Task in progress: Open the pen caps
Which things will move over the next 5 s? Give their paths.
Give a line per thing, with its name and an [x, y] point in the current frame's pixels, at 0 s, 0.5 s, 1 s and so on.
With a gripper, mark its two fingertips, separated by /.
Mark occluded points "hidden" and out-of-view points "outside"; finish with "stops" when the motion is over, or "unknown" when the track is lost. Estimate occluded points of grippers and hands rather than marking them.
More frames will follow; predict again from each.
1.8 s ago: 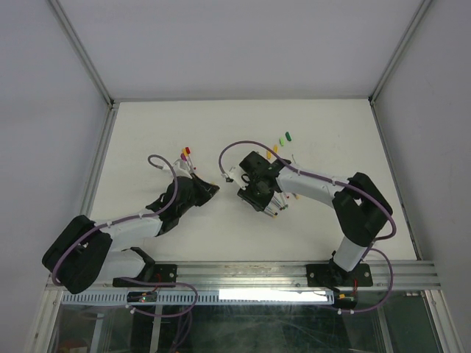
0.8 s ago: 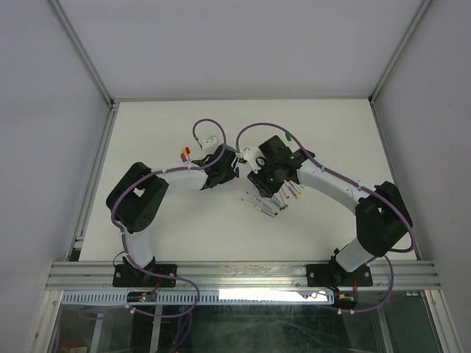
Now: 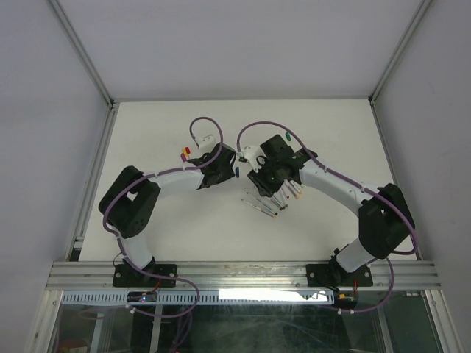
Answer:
white pen body with magenta end: [189, 170] [189, 170] [189, 170] [189, 170] hidden hidden hidden [189, 170] [189, 170] [187, 173] [182, 178]
robot's left gripper: [223, 176]/[230, 173] [208, 177]/[225, 172] [186, 176]/[209, 169] [178, 175]/[201, 168] [177, 177]/[200, 168] [175, 181]/[198, 173] [178, 179]/[196, 173] [181, 175]/[188, 172] [183, 173]/[191, 170] [184, 174]/[189, 172] [180, 183]/[183, 182]

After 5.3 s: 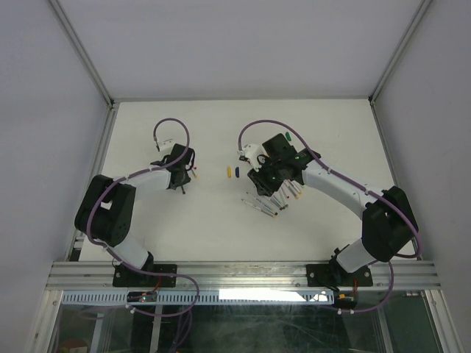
magenta pen cap: hidden hidden [185, 184] [208, 190] [213, 189] [218, 188] [218, 182] [213, 177] [208, 175] [207, 169] [210, 166]
white pen body with magenta end: [180, 181] [179, 183] [189, 199] [211, 206] [217, 205] [223, 204] [224, 198] [219, 193] [216, 192] [215, 186] [218, 183]
robot's left gripper: [174, 182]/[181, 180] [179, 180]/[180, 180] [188, 200]/[189, 199] [213, 204]/[214, 203] [223, 205]/[223, 204] [223, 204]/[224, 202] [220, 203]/[226, 195] [217, 194]/[223, 188] [220, 191]/[221, 191] [221, 184]/[222, 184] [224, 182]/[225, 182]
robot's right gripper: [259, 193]/[263, 187] [251, 199]/[255, 194] [231, 215]/[233, 210] [224, 218]/[227, 215] [223, 217]/[226, 215] [227, 213]/[227, 213] [227, 208]/[227, 208] [222, 204]/[222, 204] [219, 204]/[219, 204] stops

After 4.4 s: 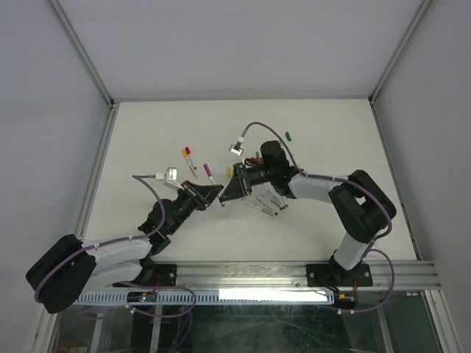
magenta pen cap: [207, 170] [209, 167] [212, 163] [215, 158] [216, 160] [216, 163] [216, 162] [214, 165] [218, 165] [225, 167] [225, 165]
white pen body with magenta end: [215, 187] [217, 183] [220, 180] [222, 175] [224, 177] [225, 179] [225, 179] [225, 181] [228, 182] [234, 184] [235, 182]
robot's left gripper: [221, 185]/[221, 185] [224, 182]/[224, 182] [218, 178]/[220, 178] [218, 181]/[226, 180] [204, 164]/[214, 163] [215, 160]/[220, 159] [220, 161]/[220, 161] [218, 164]/[219, 164] [222, 163]/[223, 164] [230, 167]/[231, 168] [230, 164]/[231, 164]
robot's right gripper: [219, 200]/[219, 199] [218, 201]/[219, 200] [220, 201]/[220, 201] [222, 196]/[223, 196] [226, 197]/[226, 197] [227, 198]/[227, 197] [228, 198]/[230, 194] [243, 177]/[249, 161] [240, 192]/[244, 173] [230, 189]/[232, 181] [230, 186]/[230, 186]

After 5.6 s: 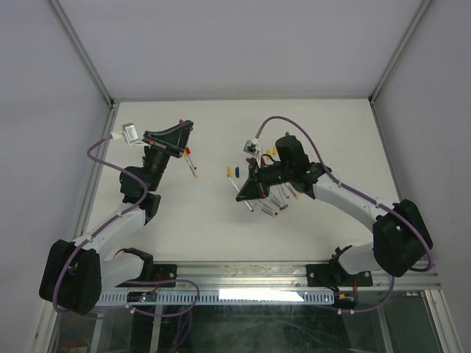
magenta pen cap: [184, 124] hidden hidden hidden hidden hidden [220, 176] [223, 173] stops
white pen body with magenta end: [241, 195] [243, 198] [245, 203] [246, 208] stops
robot's left gripper: [190, 121]/[191, 121] [191, 150]/[192, 150] [198, 172]/[199, 172] [203, 182]/[204, 181] [209, 183]/[210, 182] [214, 181]/[215, 180] [219, 177]/[221, 175] [216, 176]/[221, 173] [195, 171]/[215, 164] [184, 161]/[193, 157] [189, 154]/[196, 152]
robot's right gripper: [237, 197]/[237, 197] [242, 200]/[242, 200] [245, 206]/[245, 206] [247, 212]/[247, 211] [248, 213]/[250, 210] [247, 212]/[250, 208] [250, 200]/[254, 194] [250, 198]/[254, 193] [248, 196]/[253, 189] stops

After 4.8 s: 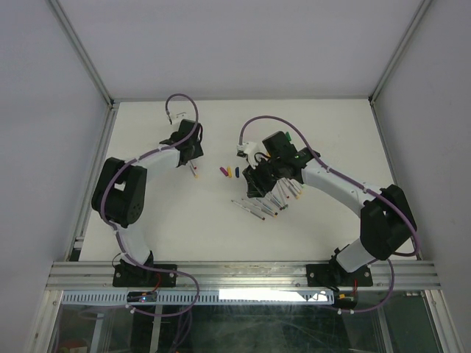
red pen cap: hidden hidden hidden hidden [215, 171] [228, 169] [231, 168] [234, 168] [236, 170] stops
white pen body with red end: [192, 160] [192, 160] [191, 160] [192, 168] [217, 185] [231, 186] [234, 185] [238, 184] [241, 185] stops
white pen with yellow cap: [190, 163] [183, 166] [170, 172] stops
robot's left gripper: [188, 155]/[197, 152] [187, 158]/[194, 156] [190, 157]/[191, 157] [191, 165]/[192, 164] [218, 182]/[219, 182] [231, 179]/[231, 179] [238, 180]/[239, 180] [234, 176]/[240, 177] [213, 166]/[226, 171] [216, 168]/[229, 175] [222, 167]/[230, 174]
robot's right gripper: [249, 195]/[253, 188] [249, 195]/[254, 188] [249, 195]/[253, 188] [245, 198]/[249, 192] [240, 194]/[243, 186] [236, 197]/[238, 190] [235, 195]/[237, 193] [235, 191]/[235, 191] [239, 192]/[239, 192] [242, 194]/[242, 194] [243, 195]/[243, 195]

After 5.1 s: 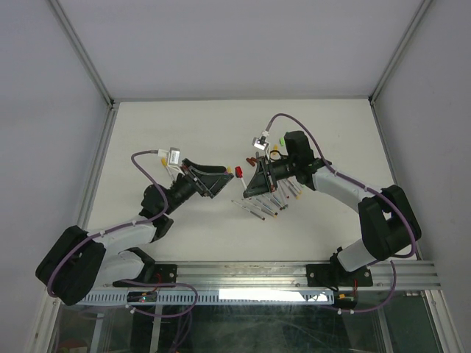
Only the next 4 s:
red pen cap: [238, 172] [239, 172] [240, 173] [242, 174] [240, 167] [230, 144] [185, 92] [191, 150] [204, 177]
white pen body with red end: [244, 186] [245, 186] [246, 187] [246, 187] [245, 181] [240, 166] [237, 201] [235, 210] [243, 217]
robot's left gripper: [224, 167]/[232, 173] [234, 166]/[239, 168] [242, 166]/[243, 166] [244, 168]/[245, 168] [244, 162]/[245, 162] [233, 140]/[234, 140] [176, 77]/[177, 77] [187, 148]/[189, 147] [204, 175]/[205, 173]
robot's right gripper: [243, 195]/[243, 194] [244, 195]/[244, 195] [244, 194]/[244, 194] [244, 193]/[244, 191] [243, 185]/[243, 185] [237, 164]/[237, 164] [235, 202]/[235, 202] [234, 213]/[234, 213] [244, 220]/[244, 218]

